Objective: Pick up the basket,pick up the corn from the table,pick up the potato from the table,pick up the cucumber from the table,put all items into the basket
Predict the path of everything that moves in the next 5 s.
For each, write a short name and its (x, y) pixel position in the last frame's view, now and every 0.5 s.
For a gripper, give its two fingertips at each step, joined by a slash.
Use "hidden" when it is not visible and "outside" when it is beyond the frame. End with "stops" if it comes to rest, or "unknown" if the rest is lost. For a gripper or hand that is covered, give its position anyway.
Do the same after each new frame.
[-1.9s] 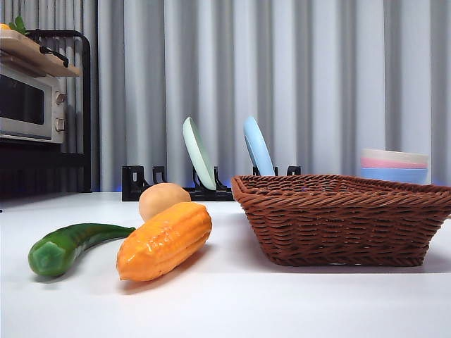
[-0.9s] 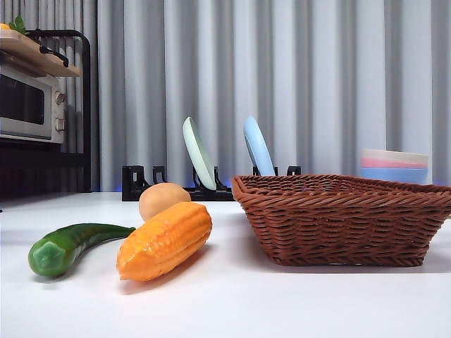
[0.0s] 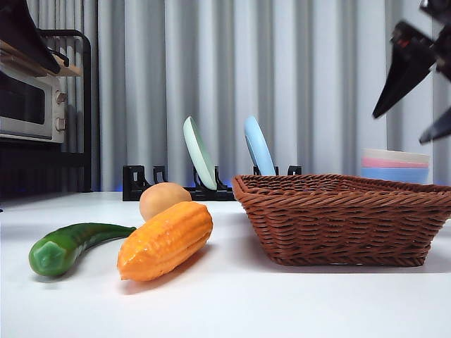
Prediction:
brown wicker basket: (345, 220) (345, 220) (349, 180) (354, 98) (354, 81) (324, 107) (257, 127) (237, 128) (269, 133) (280, 133) (282, 133)
tan potato: (165, 204) (165, 204) (165, 204) (165, 204) (163, 204) (164, 106) (194, 37) (231, 99) (281, 118) (297, 122) (297, 123)
left gripper: (55, 74)/(60, 69) (60, 79)/(64, 74) (71, 95)/(102, 73) (124, 163)/(174, 146) (143, 194)/(191, 188) outside (189, 65)/(249, 54) (202, 92)/(267, 80) outside outside (37, 225)/(104, 221)
right gripper: (374, 117)/(421, 142) (367, 184)/(417, 198) (376, 152)/(395, 158) (397, 66)/(408, 72) (402, 48)/(414, 55) (362, 77)/(373, 82) (293, 101)/(305, 106) (279, 104)/(291, 108) (311, 105)/(322, 109) (322, 106)/(333, 110) (323, 107)/(334, 111)

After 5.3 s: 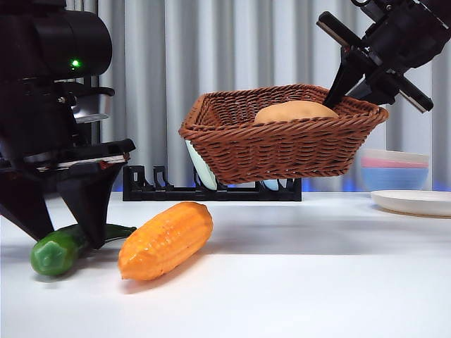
brown wicker basket: (282, 133) (279, 133) (260, 133) (239, 132) (260, 121) (298, 106) (299, 108) (296, 111) (231, 116) (231, 132) (219, 188)
tan potato: (297, 123) (294, 123) (277, 120) (258, 117) (276, 109) (310, 98) (309, 98) (307, 98) (252, 89) (248, 103) (234, 162)
green cucumber: (76, 246) (59, 247) hidden (200, 69) hidden hidden hidden hidden hidden hidden hidden
orange corn cob: (165, 241) (165, 241) (165, 241) (165, 241) (165, 241) (165, 241) (168, 126) (171, 3) (197, 0) hidden (190, 203)
left gripper: (49, 244)/(97, 248) (56, 244)/(82, 250) outside (186, 78)/(222, 70) (106, 43)/(162, 38) (100, 159)/(172, 145) outside outside outside (167, 68)/(226, 63) outside
right gripper: (323, 107)/(334, 111) (320, 107)/(331, 110) (304, 104)/(315, 107) (286, 99)/(297, 104) (304, 93)/(315, 97) (338, 86)/(348, 89) (337, 85)/(348, 89) (335, 85)/(345, 89) (279, 78)/(290, 82) (280, 87)/(292, 91) (278, 145)/(290, 149)

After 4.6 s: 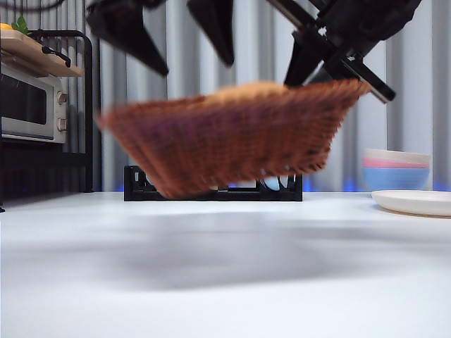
brown wicker basket: (233, 137) (215, 202) (220, 220) stops
tan potato: (249, 108) (230, 178) (234, 201) stops
right gripper: (283, 90)/(294, 94) (276, 161)/(289, 165) (280, 102)/(333, 131) (341, 33)/(373, 50) (372, 19)/(383, 27) (396, 41)/(399, 47) (406, 56)/(409, 63) stops

